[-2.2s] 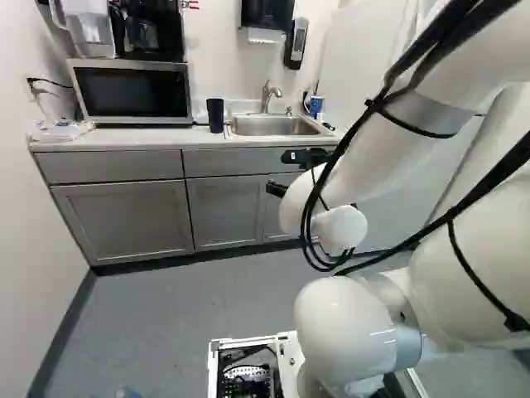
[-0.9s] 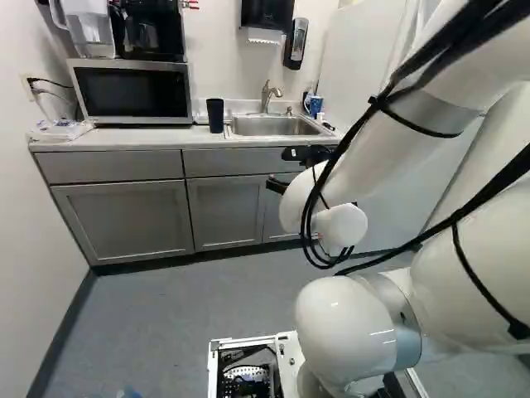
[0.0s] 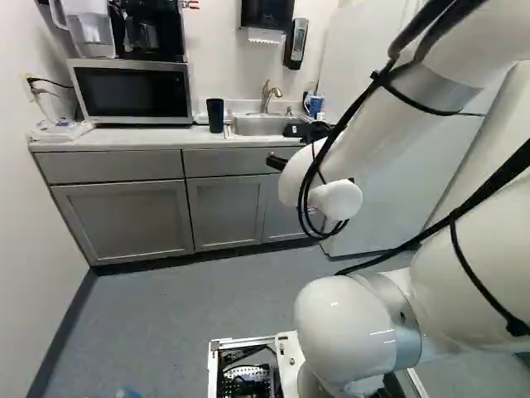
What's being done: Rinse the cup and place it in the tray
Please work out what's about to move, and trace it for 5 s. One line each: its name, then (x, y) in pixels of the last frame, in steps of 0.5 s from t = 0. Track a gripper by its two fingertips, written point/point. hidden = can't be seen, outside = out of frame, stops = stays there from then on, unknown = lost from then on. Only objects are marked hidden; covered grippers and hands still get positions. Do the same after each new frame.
black two-finger gripper: (270, 156)/(309, 156) (269, 145)/(309, 145) (269, 136)/(309, 137) (268, 127)/(309, 129) (268, 119)/(309, 121) (267, 112)/(309, 114) (267, 102)/(309, 104) (267, 94)/(309, 96) (267, 87)/(309, 89) stops

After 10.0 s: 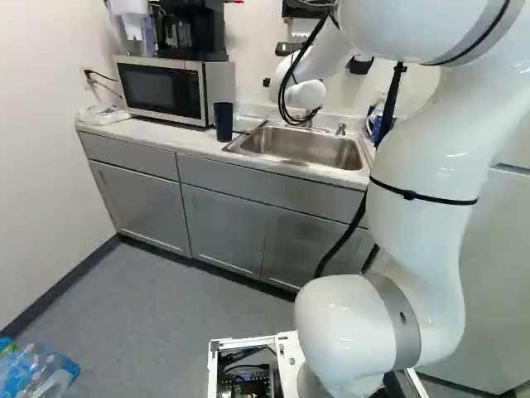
black two-finger gripper: (266, 82)/(300, 84) (269, 76)/(301, 78) (272, 81)/(304, 83) (275, 84)/(306, 85) (278, 86)/(308, 88) (282, 88)/(311, 90) (282, 88)/(311, 90) (282, 86)/(310, 87) stops

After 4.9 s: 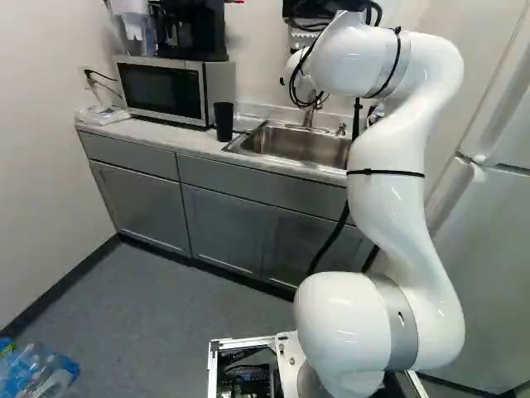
black two-finger gripper: (282, 83)/(310, 85) (283, 83)/(312, 85) (287, 90)/(318, 92) (293, 100)/(326, 102) (298, 110)/(334, 113) (301, 116)/(338, 119) (303, 120)/(340, 124) (303, 117)/(340, 121) (302, 110)/(338, 113) (299, 102)/(334, 105) (297, 93)/(330, 97)

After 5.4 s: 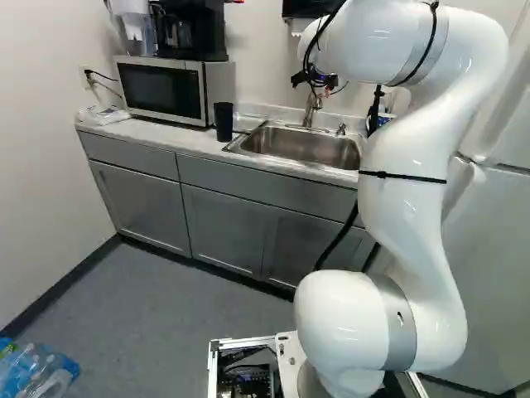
black two-finger gripper: (295, 87)/(327, 90) (288, 91)/(319, 95) (287, 93)/(317, 95) (284, 90)/(313, 93) (282, 89)/(310, 91) (282, 88)/(310, 90) (282, 87)/(311, 89) (283, 86)/(311, 89) (285, 88)/(315, 91) (291, 93)/(323, 97) (296, 100)/(330, 103)

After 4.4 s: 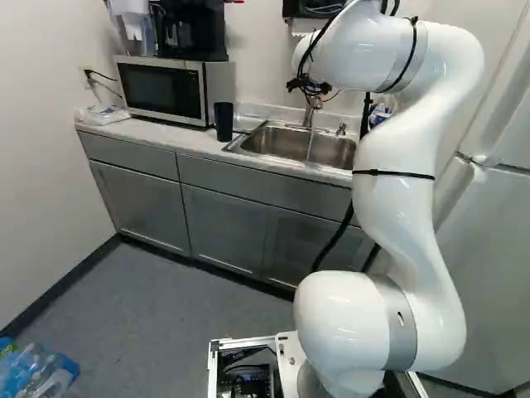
black two-finger gripper: (290, 92)/(321, 95) (295, 98)/(328, 102) (300, 105)/(335, 108) (302, 113)/(340, 117) (303, 118)/(341, 122) (304, 123)/(342, 126) (293, 122)/(330, 124) (281, 122)/(317, 124) (268, 120)/(304, 121) (255, 118)/(290, 118) (242, 122)/(276, 120)

